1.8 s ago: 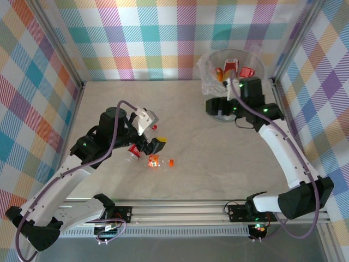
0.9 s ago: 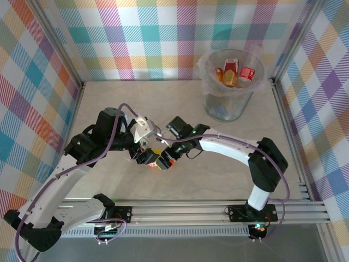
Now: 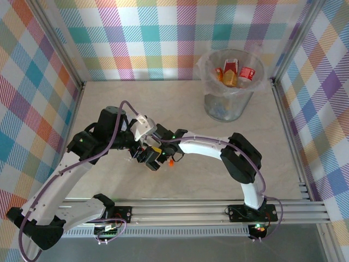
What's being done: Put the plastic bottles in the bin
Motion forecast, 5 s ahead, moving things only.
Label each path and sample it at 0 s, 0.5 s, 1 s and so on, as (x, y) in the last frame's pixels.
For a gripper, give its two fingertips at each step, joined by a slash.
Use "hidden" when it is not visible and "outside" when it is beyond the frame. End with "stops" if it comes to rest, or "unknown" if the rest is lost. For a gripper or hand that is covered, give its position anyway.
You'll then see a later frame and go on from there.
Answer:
small clear bottle with orange cap and label: (158, 162) (160, 160) (162, 158) (178, 147) (190, 135) (197, 118) (212, 91) (222, 75) (225, 67) (224, 62) (220, 66)
robot's left gripper: (151, 131)/(160, 151) (150, 131)/(160, 150) (150, 131)/(160, 150) (153, 128)/(162, 148) (157, 125)/(167, 144) (165, 116)/(177, 128) (168, 113)/(181, 124) (166, 114)/(179, 126) (165, 116)/(178, 129) stops
robot's right gripper: (151, 165)/(161, 152) (152, 163)/(162, 152) (157, 159)/(165, 151) (173, 151)/(182, 146) (182, 136)/(191, 133) (189, 119)/(199, 116) (209, 87)/(221, 88) (219, 68)/(231, 72) (224, 60)/(234, 65) (221, 52)/(232, 57) (218, 58)/(230, 62)

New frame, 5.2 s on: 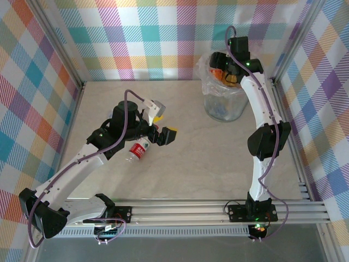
clear bottle with red cap and red-white label: (142, 144) (142, 144) (142, 144) (142, 144) (142, 144) (142, 144) (142, 144) (142, 143) (147, 142) (160, 139) (178, 134)
robot's left gripper: (163, 118)/(177, 131) (163, 117)/(176, 131) (161, 120)/(173, 137) (149, 118)/(166, 132) (133, 133)/(153, 141) (128, 142)/(147, 147) (128, 149)/(143, 154) (129, 153)/(143, 157) (134, 155)/(144, 159) (150, 150)/(159, 151) (183, 147)/(189, 148)
robot's right gripper: (215, 60)/(230, 64) (215, 60)/(231, 63) (202, 85)/(216, 85) (191, 118)/(204, 117) (191, 136)/(201, 133) (192, 144)/(201, 140) (191, 145)/(201, 142) (191, 144)/(201, 142) (194, 142)/(206, 141) (205, 133)/(218, 137) (197, 127)/(204, 131)

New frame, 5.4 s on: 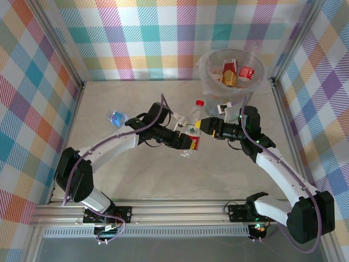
clear bottle with red cap and red-white label: (193, 130) (196, 133) (200, 135) (207, 133) (232, 110) (243, 73) (239, 49) (233, 58) (231, 64) (230, 68) (230, 69)
robot's left gripper: (189, 147)/(194, 148) (193, 152)/(197, 153) (192, 151)/(197, 153) (187, 143)/(196, 150) (171, 127)/(181, 145) (165, 126)/(176, 144) (164, 125)/(177, 142) (162, 123)/(176, 140) (162, 123)/(176, 139) (157, 122)/(173, 136) (139, 114)/(159, 123)
robot's right gripper: (196, 125)/(201, 128) (195, 123)/(201, 127) (196, 123)/(200, 126) (202, 125)/(207, 126) (227, 100)/(239, 101) (238, 63)/(253, 64) (236, 35)/(252, 36) (232, 50)/(246, 49) (226, 56)/(244, 51) (220, 59)/(242, 54) (209, 94)/(228, 90)

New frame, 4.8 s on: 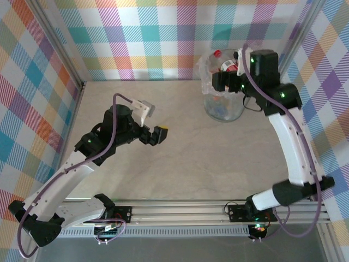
clear bottle with blue cap and label: hidden (125, 122) (125, 122) (125, 122) (125, 122) (128, 123) (152, 120) (170, 123) (179, 123) (181, 122) (184, 121)
robot's left gripper: (148, 116)/(166, 128) (125, 117)/(145, 118) (112, 127)/(129, 118) (108, 126)/(120, 113) (112, 122)/(121, 111) (117, 121)/(122, 113) (142, 114)/(149, 108) (164, 117)/(171, 111) (172, 116)/(178, 110) (174, 113)/(179, 108) (174, 114)/(180, 107)
robot's right gripper: (216, 77)/(237, 74) (204, 115)/(216, 110) (201, 127)/(211, 123) (200, 130)/(209, 126) (200, 130)/(209, 127) (199, 131)/(208, 130) (188, 132)/(197, 133) (182, 130)/(192, 132) (178, 130)/(187, 132) stops

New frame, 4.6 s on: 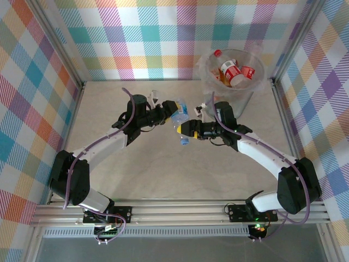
clear bottle with blue cap and label: (182, 121) (185, 121) (195, 112) (216, 90) (235, 70) (246, 62) (252, 60) (247, 62) (243, 64) (240, 65) (241, 65)
robot's left gripper: (174, 113)/(179, 107) (174, 115)/(181, 107) (167, 111)/(179, 105) (168, 113)/(179, 115) (169, 113)/(179, 119) (170, 113)/(181, 119) (171, 113)/(181, 120) (171, 113)/(181, 120) (171, 113)/(181, 120) (167, 111)/(180, 118) (156, 105)/(173, 110)
robot's right gripper: (178, 130)/(184, 133) (180, 131)/(185, 133) (189, 129)/(196, 129) (207, 111)/(217, 110) (230, 88)/(243, 85) (243, 78)/(256, 75) (249, 75)/(262, 71) (240, 75)/(253, 71) (238, 77)/(255, 72) (238, 72)/(259, 68) (227, 89)/(249, 84)

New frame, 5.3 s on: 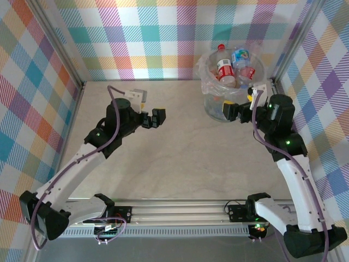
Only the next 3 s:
robot's left gripper: (144, 105)/(163, 110) (111, 124)/(133, 123) (104, 136)/(124, 134) (106, 132)/(126, 130) (111, 131)/(129, 129) (113, 128)/(131, 128) (113, 128)/(131, 128)
robot's right gripper: (226, 102)/(247, 95) (225, 118)/(245, 113) (224, 130)/(243, 127) (229, 131)/(249, 130) (232, 130)/(251, 129) (229, 125)/(246, 124) (230, 124)/(247, 123)

